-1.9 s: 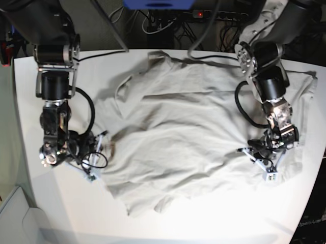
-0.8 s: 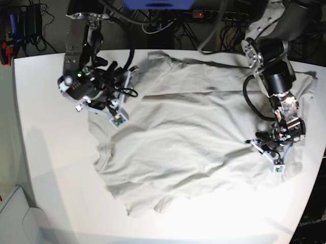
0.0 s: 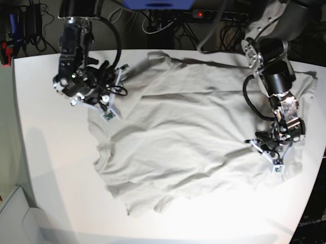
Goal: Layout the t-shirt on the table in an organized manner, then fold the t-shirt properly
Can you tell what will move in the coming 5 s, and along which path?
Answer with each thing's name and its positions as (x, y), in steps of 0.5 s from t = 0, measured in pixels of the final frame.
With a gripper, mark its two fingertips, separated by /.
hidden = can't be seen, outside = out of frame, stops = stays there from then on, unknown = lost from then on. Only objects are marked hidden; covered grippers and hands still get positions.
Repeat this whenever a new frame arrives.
light grey t-shirt: (198, 128) (198, 128) (198, 128) (189, 130) (182, 125) (179, 123) (179, 122) (178, 120) (172, 117) stops
robot's left gripper: (260, 150)/(258, 150) (259, 150)/(257, 150) (258, 152)/(256, 152) (258, 152)/(256, 152) (258, 154)/(256, 154) (258, 155)/(256, 155) (251, 146)/(249, 146) (249, 125)/(247, 125) (217, 105)/(215, 105) (261, 115)/(259, 114) (309, 101)/(287, 108)
robot's right gripper: (121, 89)/(110, 95) (120, 88)/(109, 94) (129, 87)/(127, 88) (95, 96)/(95, 96) (102, 53)/(101, 53) (114, 47)/(109, 52) (60, 82)/(51, 87) (112, 131)/(104, 137) (142, 121)/(134, 127) (144, 115)/(137, 121) (143, 114)/(136, 119)

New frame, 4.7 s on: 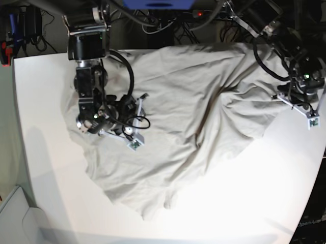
light grey t-shirt: (172, 116) (172, 116) (172, 116) (172, 116) (173, 116) (175, 117) (180, 118) (182, 119) (178, 119) (174, 119) (174, 118)
robot's left gripper: (296, 103)/(294, 104) (312, 101)/(285, 111) (295, 106)/(271, 117) (282, 114)/(272, 119) (282, 121)/(278, 123) (282, 123)/(282, 123) (307, 167)/(307, 167) (306, 167)/(305, 167) (301, 174)/(301, 174) (269, 129)/(269, 129) (289, 118)/(273, 122)

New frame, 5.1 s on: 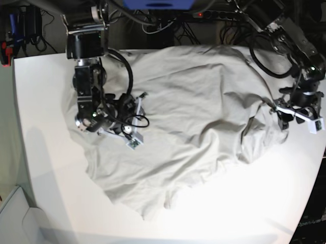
robot's left gripper: (295, 123)/(280, 127) (289, 118)/(276, 125) (283, 124)/(277, 127) (280, 125)/(279, 125) (301, 172)/(300, 172) (298, 203)/(298, 203) (293, 201)/(293, 202) (307, 194)/(299, 203) (291, 152)/(280, 163) (272, 129)/(269, 132) (277, 120)/(274, 123)
robot's right gripper: (142, 113)/(135, 119) (142, 113)/(135, 118) (142, 113)/(134, 119) (141, 114)/(133, 119) (140, 114)/(133, 119) (140, 113)/(133, 119) (139, 114)/(132, 119) (139, 114)/(131, 119) (135, 129)/(127, 135) (139, 146)/(136, 148) (128, 143)/(127, 143)

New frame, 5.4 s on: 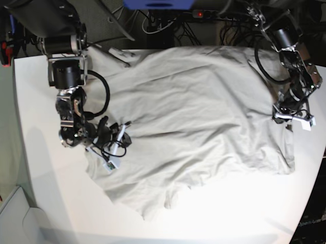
light grey t-shirt: (177, 119) (178, 112) (178, 109) (178, 109) (177, 109) (176, 109) (168, 110) (159, 111) (154, 112) stops
robot's left gripper: (280, 117)/(276, 119) (282, 104)/(277, 106) (298, 113)/(293, 116) (291, 100)/(287, 103) (297, 93)/(293, 95) (298, 93)/(294, 96) (298, 93)/(294, 96) (298, 98)/(294, 100) (290, 139)/(287, 143) (254, 148)/(250, 151) (253, 161)/(249, 163)
robot's right gripper: (130, 135)/(129, 136) (136, 112)/(135, 113) (119, 140)/(118, 141) (131, 163)/(130, 163) (112, 162)/(111, 163) (101, 157)/(100, 157) (85, 162)/(84, 162) (57, 167)/(55, 167) (64, 174)/(63, 174) (71, 161)/(70, 161) (71, 160)/(70, 161)

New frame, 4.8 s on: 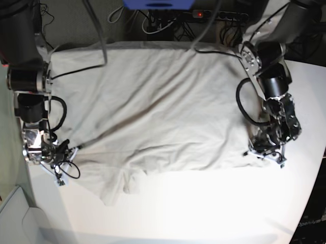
light grey t-shirt: (154, 112) (153, 112) (153, 112) (152, 112) (152, 112) (154, 115) (157, 117) (157, 117) (157, 117) (158, 121) (161, 123)
robot's left gripper: (253, 152)/(249, 154) (253, 168)/(248, 170) (268, 175)/(264, 178) (246, 146)/(241, 147) (243, 137)/(239, 138) (243, 152)/(238, 154) (265, 170)/(260, 171) (272, 168)/(267, 169) (260, 138)/(255, 139) (259, 137)/(255, 138) (271, 145)/(267, 147)
robot's right gripper: (71, 160)/(70, 160) (65, 164)/(63, 164) (62, 166)/(61, 166) (65, 150)/(64, 151) (70, 142)/(69, 142) (77, 149)/(76, 149) (84, 165)/(83, 166) (73, 159)/(72, 159) (73, 132)/(73, 132) (78, 142)/(78, 142) (86, 157)/(85, 157)

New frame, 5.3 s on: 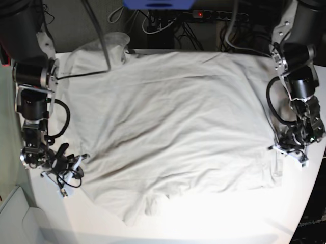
robot's left gripper: (280, 145)/(276, 147) (286, 148)/(281, 149) (272, 109)/(267, 110) (273, 120)/(268, 121) (278, 121)/(273, 123) (289, 130)/(284, 131) (307, 102)/(299, 104) (311, 80)/(289, 85) (299, 74)/(280, 80) (291, 75)/(284, 77) (288, 76)/(287, 76)
robot's right gripper: (83, 174)/(82, 175) (85, 146)/(85, 146) (91, 142)/(91, 142) (96, 150)/(96, 151) (97, 169)/(96, 169) (80, 173)/(80, 173) (55, 134)/(50, 137) (48, 98)/(36, 103) (43, 93)/(31, 97) (44, 91)/(32, 94) (64, 80)/(49, 83)

